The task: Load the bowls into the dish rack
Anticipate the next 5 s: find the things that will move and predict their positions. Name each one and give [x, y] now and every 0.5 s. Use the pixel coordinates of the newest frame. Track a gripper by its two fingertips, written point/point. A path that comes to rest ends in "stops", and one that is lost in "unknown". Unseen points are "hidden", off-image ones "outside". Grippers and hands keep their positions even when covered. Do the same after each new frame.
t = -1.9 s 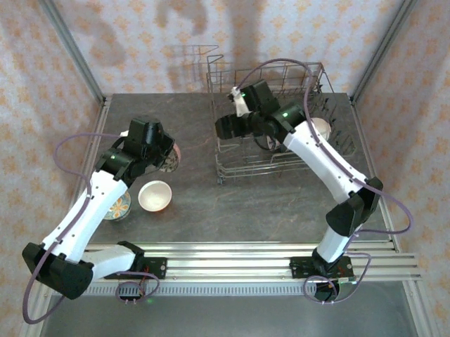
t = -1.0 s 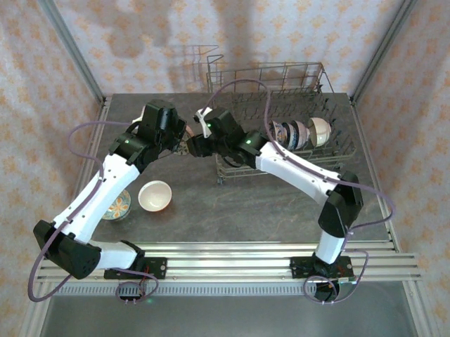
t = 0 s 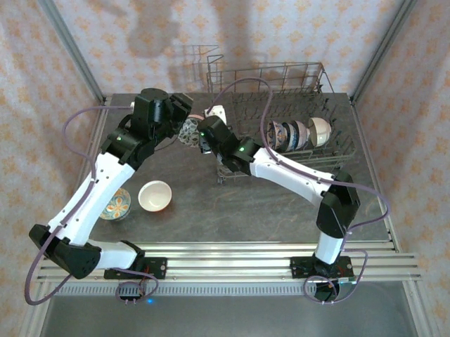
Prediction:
pink bowl with black-and-white pattern: [192, 131] [219, 105] hidden hidden [269, 118] [273, 121] [275, 127] [274, 130] stops
blue patterned bowl: [277, 136] hidden [278, 136] [278, 136] [278, 136] [285, 139] stops
robot's left gripper: [181, 114]/[187, 101] [148, 104]/[159, 90] [168, 122]/[179, 114] [187, 146]/[198, 142] [205, 154]/[215, 153] [214, 160]/[224, 158] [206, 155]/[217, 153] [179, 142]/[190, 138] [171, 139]/[183, 135] [178, 142]/[189, 137] [182, 144]/[193, 139]
robot's right gripper: [211, 131]/[211, 131] [239, 109]/[239, 109] [271, 105]/[271, 105] [276, 116]/[276, 116] [278, 120]/[278, 120] [281, 125]/[281, 125] [283, 130]/[283, 130] [281, 134]/[281, 134] [279, 136]/[279, 136] stops

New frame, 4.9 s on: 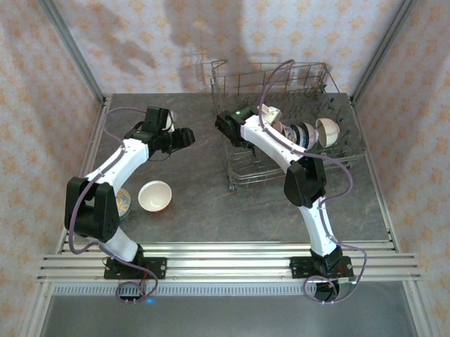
pink bowl with black-and-white pattern: [271, 133] [276, 131] [275, 131] [266, 133] [269, 129] [277, 118] [278, 119] [277, 120] [276, 121] [272, 125] [269, 130]
wire dish rack: [288, 127] [288, 127] [288, 127] [288, 127] [288, 127] [288, 127] [288, 127] [284, 129] [278, 131] [274, 132] [273, 133]
cream bowl: [328, 133] [328, 133] [328, 133] [328, 133] [328, 133] [328, 133] [328, 133] [324, 132] [319, 132] [316, 132] [315, 132]
blue patterned bowl: [287, 139] [287, 139] [287, 139] [287, 139] [287, 139] hidden hidden hidden hidden [277, 144] [277, 145]
robot's left gripper: [182, 144]/[193, 139] [184, 144]/[195, 140] [186, 145]/[197, 141] [186, 145]/[197, 141] [190, 146]/[201, 142] [198, 109]/[209, 103] [220, 108]/[229, 102] [229, 101]/[229, 100] [223, 105]/[223, 105] [213, 113]/[213, 113] [204, 114]/[213, 106]
robot's right gripper: [278, 136]/[278, 136] [283, 135]/[283, 135] [282, 135]/[282, 135] [272, 139]/[272, 139] [275, 134]/[275, 134] [285, 119]/[285, 119] [287, 123]/[287, 123] [290, 125]/[290, 125] [287, 126]/[287, 126] [284, 124]/[284, 124] [277, 135]/[277, 135]

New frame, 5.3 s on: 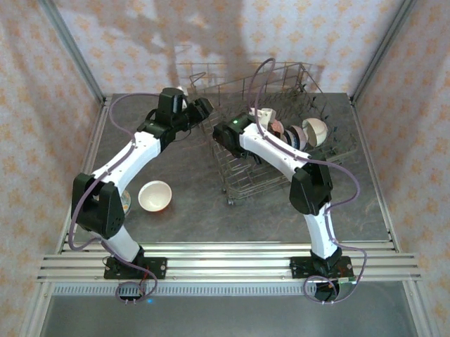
pink bowl with black-and-white pattern: [271, 133] [268, 135] [262, 139] [264, 142] [268, 145] [269, 146] [269, 145] [272, 139] [273, 136] [274, 130] [275, 119]
robot's left gripper: [199, 114]/[209, 106] [197, 117]/[208, 109] [199, 115]/[209, 108] [200, 116]/[210, 109] [201, 117]/[211, 110] [202, 119]/[212, 112] [203, 120]/[213, 113] [204, 119]/[214, 113] [205, 120]/[215, 113] [205, 113]/[216, 107] [209, 105]/[218, 102]
robot's right gripper: [280, 136]/[280, 136] [279, 135]/[279, 135] [269, 143]/[269, 143] [269, 145]/[269, 145] [274, 149]/[274, 149] [276, 153]/[276, 153] [276, 152]/[276, 152] [281, 142]/[281, 142] [282, 140]/[282, 140] [283, 131]/[283, 131] [287, 123]/[287, 123]

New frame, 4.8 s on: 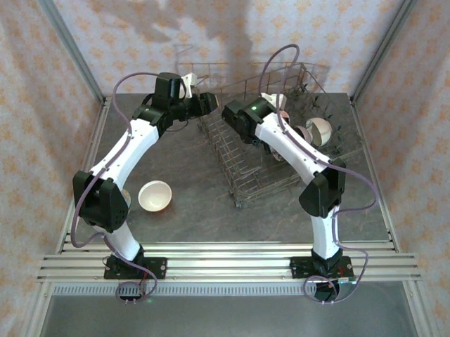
pink bowl with black-and-white pattern: [277, 122] [271, 114] [266, 114] [260, 114] [256, 110] [256, 107] [257, 106] [258, 106] hidden hidden hidden
robot's left gripper: [205, 106]/[216, 102] [223, 108]/[233, 107] [244, 112]/[254, 113] [248, 114]/[253, 114] [250, 112]/[250, 112] [251, 111]/[251, 110] [252, 111]/[252, 111] [252, 111]/[253, 111] [250, 110]/[257, 107] [233, 108]/[244, 106] [219, 108]/[230, 106]
robot's right gripper: [287, 125]/[287, 125] [289, 113]/[289, 113] [281, 112]/[281, 112] [276, 113]/[276, 113] [270, 113]/[281, 113] [271, 115]/[278, 115] [271, 109]/[274, 109] [275, 109]/[275, 109] [281, 111]/[281, 111] [283, 130]/[283, 130] [284, 138]/[284, 138]

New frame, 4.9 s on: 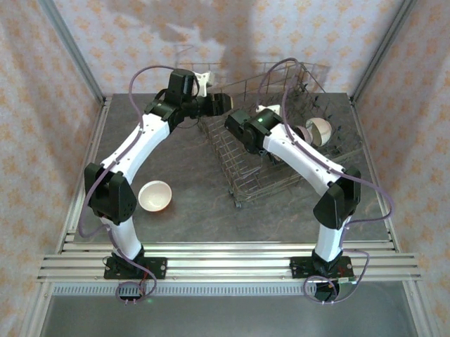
pink bowl with black-and-white pattern: hidden hidden [268, 141] [264, 142] [263, 142] [264, 142] [266, 142] [265, 142] [263, 146] [261, 150] [260, 153]
robot's left gripper: [219, 105]/[231, 103] [217, 108]/[229, 107] [217, 109]/[228, 107] [216, 110]/[228, 108] [216, 110]/[228, 108] [216, 110]/[228, 108] [216, 110]/[228, 108] [216, 110]/[228, 108] [215, 110]/[227, 108] [210, 110]/[222, 107] [206, 112]/[219, 109]
robot's right gripper: [284, 138]/[284, 138] [282, 140]/[282, 140] [281, 143]/[281, 143] [276, 144]/[276, 144] [274, 143]/[274, 143] [274, 144]/[274, 144] [276, 146]/[276, 146] [273, 144]/[273, 144] [267, 143]/[270, 143] [261, 148]/[274, 146] [255, 148]/[272, 144]

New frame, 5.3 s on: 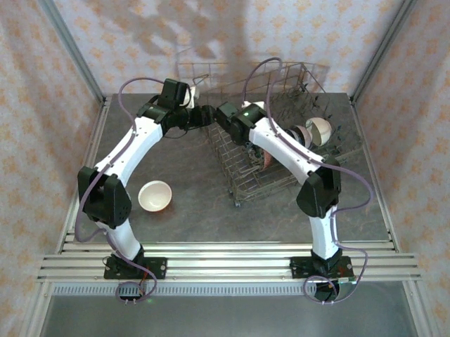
pink bowl with black-and-white pattern: [260, 154] [260, 154] [260, 154] [253, 151] [246, 147] stops
wire dish rack: [276, 134] [276, 134] [276, 134] [271, 131] [266, 128] stops
cream bowl: [319, 132] [319, 132] [319, 132] [315, 132] [310, 132] hidden [310, 132] stops
blue patterned bowl: hidden [281, 146] [281, 146] [274, 143] [267, 140] stops
robot's left gripper: [201, 121]/[214, 117] [209, 126]/[220, 122] [219, 122]/[222, 121] [211, 111]/[212, 111] [175, 99]/[190, 93] [146, 143]/[163, 133] [143, 196]/[155, 183] [145, 206]/[154, 196] [148, 205]/[156, 194] [142, 207]/[151, 194] [146, 213]/[152, 205]
robot's right gripper: [256, 135]/[276, 133] [266, 127]/[285, 126] [272, 124]/[292, 125] [286, 121]/[306, 124] [289, 126]/[310, 131] [289, 135]/[311, 137] [285, 143]/[307, 144] [282, 145]/[303, 146] [281, 146]/[302, 146] stops

